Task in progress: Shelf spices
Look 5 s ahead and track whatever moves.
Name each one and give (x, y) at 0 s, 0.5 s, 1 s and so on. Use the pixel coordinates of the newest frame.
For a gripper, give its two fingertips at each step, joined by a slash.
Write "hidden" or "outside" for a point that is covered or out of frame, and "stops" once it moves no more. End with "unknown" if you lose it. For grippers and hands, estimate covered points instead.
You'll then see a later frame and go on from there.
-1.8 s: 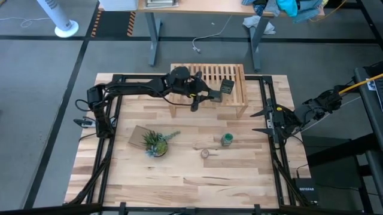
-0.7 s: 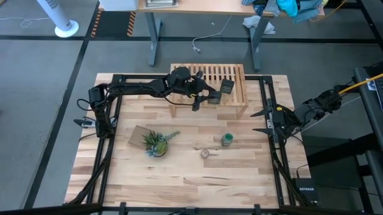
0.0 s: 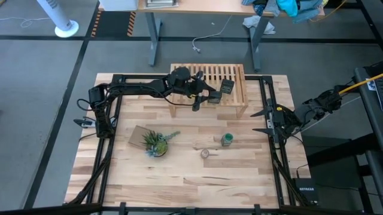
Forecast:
robot's left gripper: (216, 91)/(215, 98) (216, 90)/(215, 97) (215, 89)/(215, 96) (215, 89)/(215, 96) (215, 89)/(215, 96) (216, 88)/(216, 95) (217, 85)/(217, 94) (209, 95)/(208, 105) (199, 125)/(199, 134) (197, 145)/(200, 153) (200, 149)/(203, 157)

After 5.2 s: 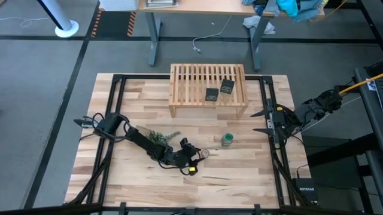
small clear jar of pink spice: (205, 154) (206, 153) (207, 151) (209, 147) (203, 125) (196, 99) (194, 92) (195, 95) stops
robot's left gripper: (202, 150)/(205, 158) (207, 149)/(209, 157) (208, 147)/(210, 153) (214, 145)/(215, 152) (205, 124)/(207, 131) (197, 91)/(200, 98) (196, 90)/(198, 96) (197, 93)/(199, 99) (196, 92)/(199, 101) (198, 88)/(200, 97) (201, 82)/(203, 92)

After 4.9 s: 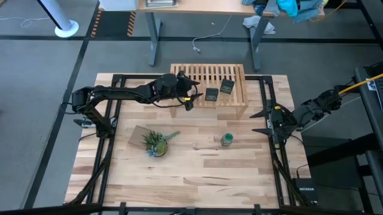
spice bottle with green lid: (227, 140) (227, 140) (227, 140) (227, 140) (227, 140) (227, 140) (226, 141) (225, 142) (223, 141) (220, 137) (215, 137)
robot's left gripper: (200, 84)/(203, 94) (192, 74)/(195, 85) (156, 93)/(159, 101) (150, 106)/(153, 113) (153, 109)/(155, 116) (154, 108)/(157, 116) (154, 108)/(157, 116) (154, 108)/(157, 115) (155, 110)/(158, 115) (179, 119)/(181, 127) (194, 131)/(194, 139)
robot's right gripper: (252, 129)/(250, 118) (240, 134)/(241, 123) (236, 137)/(238, 128) (234, 143)/(234, 134) (232, 143)/(233, 134) (228, 145)/(229, 136) (224, 146)/(226, 137) (222, 147)/(223, 140) (220, 146)/(221, 139) (217, 142)/(218, 135) (211, 143)/(211, 135)

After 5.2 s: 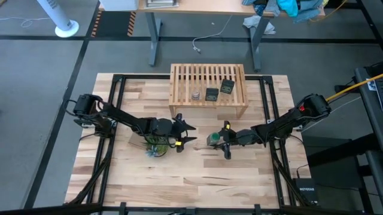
spice bottle with green lid: (213, 139) (211, 140) (206, 144) (204, 143) (204, 142) (206, 142) (207, 142) stops
robot's left gripper: (196, 130)/(197, 139) (199, 131)/(200, 139) (203, 136)/(203, 144) (202, 139)/(202, 148) (203, 139)/(202, 147) (207, 140)/(207, 149) (209, 137)/(208, 146) (210, 137)/(210, 146) (210, 137)/(210, 145) stops
robot's right gripper: (210, 143)/(211, 136) (208, 144)/(209, 136) (203, 148)/(203, 140) (200, 147)/(200, 139) stops

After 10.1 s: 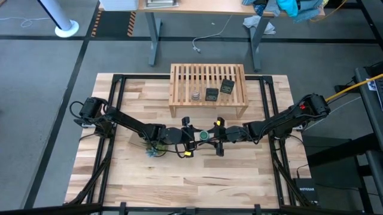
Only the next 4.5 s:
robot's left gripper: (204, 131)/(205, 138) (204, 131)/(205, 139) (204, 131)/(205, 138) (204, 131)/(205, 138) (204, 131)/(205, 138) (204, 133)/(205, 140) (204, 138)/(205, 145) stops
robot's right gripper: (205, 142)/(205, 134) (205, 143)/(205, 135) (204, 143)/(205, 134) (204, 141)/(205, 133) (206, 140)/(206, 132) (205, 144)/(205, 135) (204, 147)/(203, 139) stops

